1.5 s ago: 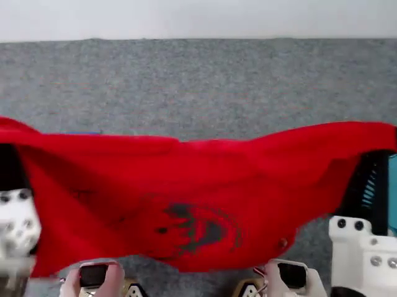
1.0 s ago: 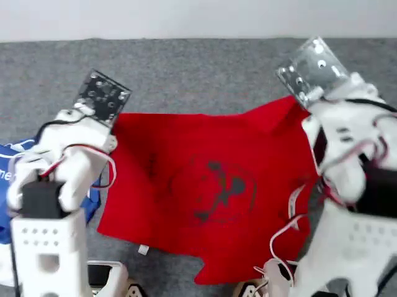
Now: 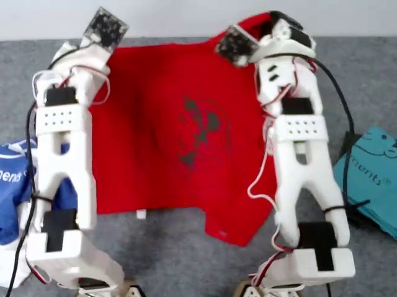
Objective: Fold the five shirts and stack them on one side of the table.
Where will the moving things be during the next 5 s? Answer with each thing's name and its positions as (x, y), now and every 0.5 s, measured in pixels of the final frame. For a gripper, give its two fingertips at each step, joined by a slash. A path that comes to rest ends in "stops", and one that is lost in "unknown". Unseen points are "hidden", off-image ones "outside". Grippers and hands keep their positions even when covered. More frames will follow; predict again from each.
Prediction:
red shirt: (189, 130) (184, 127) (179, 125) (180, 132) (184, 143) (184, 140) (181, 127) (186, 145) stops
left gripper: (93, 63)/(91, 59) (91, 67)/(89, 64) (89, 71)/(87, 68) (93, 97)/(91, 93) (97, 127)/(96, 124) (98, 118)/(96, 114) (95, 81)/(93, 77) (99, 140)/(97, 137) (92, 160)/(90, 156) (87, 157)/(86, 153) (90, 167)/(84, 154)
right gripper: (268, 22)/(272, 15) (258, 29)/(262, 22) (248, 36)/(252, 29) (245, 89)/(248, 85) (252, 131)/(255, 126) (255, 127)/(258, 122) (254, 92)/(257, 88) (248, 137)/(251, 133) (256, 158)/(258, 154) (255, 147)/(258, 142) (253, 151)/(262, 141)

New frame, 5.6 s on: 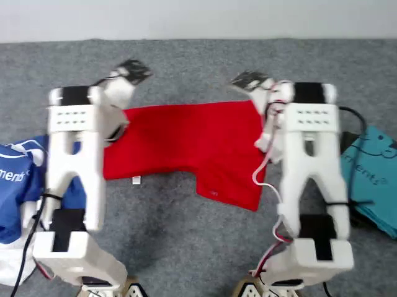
red shirt: (187, 147) (187, 147) (187, 147) (187, 147) (187, 145) (178, 138) (177, 137) (177, 138) (178, 138) (181, 142) (187, 146)
left gripper: (117, 144)/(108, 130) (202, 174)/(198, 160) (230, 215)/(227, 193) (230, 206)/(229, 196) (231, 197)/(230, 192) (226, 152)/(225, 147) (218, 134)/(215, 129) (221, 135)/(216, 125) (224, 135)/(218, 124) (235, 163)/(231, 150) (245, 178)/(242, 164)
right gripper: (268, 152)/(278, 142) (346, 160)/(359, 152) (386, 183)/(395, 177) (387, 184)/(396, 178) (388, 185)/(396, 179) (383, 182)/(394, 176) (383, 182)/(394, 176) (383, 182)/(394, 176) (383, 182)/(394, 176) (386, 183)/(395, 177) (389, 186)/(396, 179)

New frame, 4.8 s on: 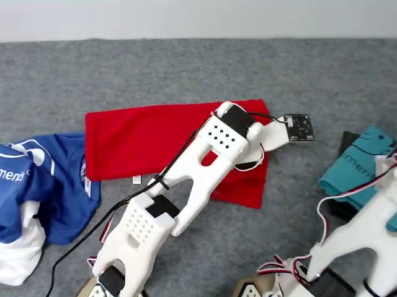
left gripper: (244, 170)/(242, 157) (246, 190)/(243, 173) (244, 185)/(242, 172) (243, 180)/(241, 172) (241, 176)/(239, 171) (236, 162)/(234, 157) (228, 148)/(226, 144) (218, 140)/(216, 136) (224, 146)/(221, 139) (218, 150)/(215, 141) (209, 155)/(205, 143)

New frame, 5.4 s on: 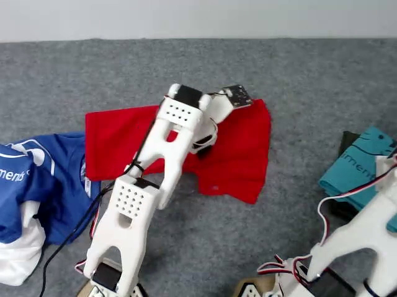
red shirt: (186, 145) (186, 145) (186, 145) (186, 145) (181, 141) (176, 137) stops
left gripper: (202, 158)/(197, 145) (212, 148)/(206, 134) (241, 191)/(238, 172) (232, 202)/(230, 184) (225, 174)/(223, 164) (218, 147)/(216, 143) (210, 141)/(203, 134) (202, 134)/(190, 124) (200, 155)/(187, 144) (210, 147)/(197, 135) (165, 139)/(148, 132)
right gripper: (389, 186)/(396, 179) (389, 186)/(396, 179) (389, 186)/(396, 179) (389, 186)/(396, 179) (389, 186)/(396, 179) (389, 186)/(396, 179) (386, 188)/(395, 182) (383, 190)/(394, 185) stops

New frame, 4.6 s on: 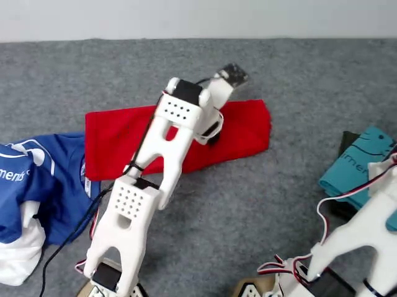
blue shirt: (47, 184) (47, 184) (47, 184) (47, 184) (47, 184) (47, 184) (47, 184) (47, 184) (47, 185) (38, 190) (34, 193)
white shirt: (20, 250) (20, 250) (20, 250) (20, 250) (20, 250) (20, 250) (20, 250) (20, 250) (19, 251) (16, 254) (14, 256)
left gripper: (212, 144)/(200, 132) (153, 138)/(135, 132) (114, 141)/(92, 139) (106, 150)/(88, 148) (103, 144)/(95, 142) (110, 132)/(104, 130) (106, 143)/(97, 142) (104, 156)/(85, 154) (76, 162)/(65, 162) (39, 174)/(30, 175) (51, 164)/(37, 166)
right gripper: (382, 191)/(393, 186) (382, 191)/(393, 186) (380, 190)/(392, 185) (377, 189)/(390, 184) (377, 189)/(390, 184) (377, 189)/(390, 184) (377, 189)/(390, 184) (377, 189)/(390, 184) (376, 188)/(389, 184) (372, 187)/(385, 184) (370, 186)/(383, 183)

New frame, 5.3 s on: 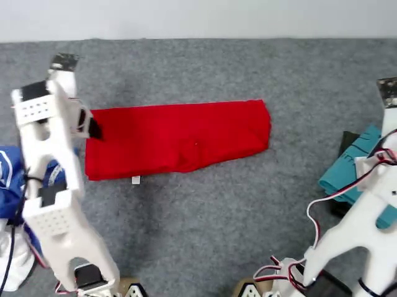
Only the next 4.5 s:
red shirt: (176, 137) (176, 137) (172, 137) (181, 135) (201, 131) (215, 130) (216, 133) (216, 133) (219, 132) (222, 132)
left gripper: (101, 139)/(79, 139) (113, 149)/(89, 148) (105, 150)/(92, 149) (127, 135)/(122, 133) (184, 121)/(179, 118) (229, 125)/(223, 122) (223, 123)/(212, 118) (205, 124)/(190, 118) (230, 155)/(217, 146) (238, 150)/(226, 141)
right gripper: (370, 186)/(383, 183) (370, 186)/(383, 183) (370, 186)/(383, 183) (375, 190)/(388, 187) (381, 194)/(393, 190) (380, 196)/(392, 192) (378, 198)/(390, 195) stops

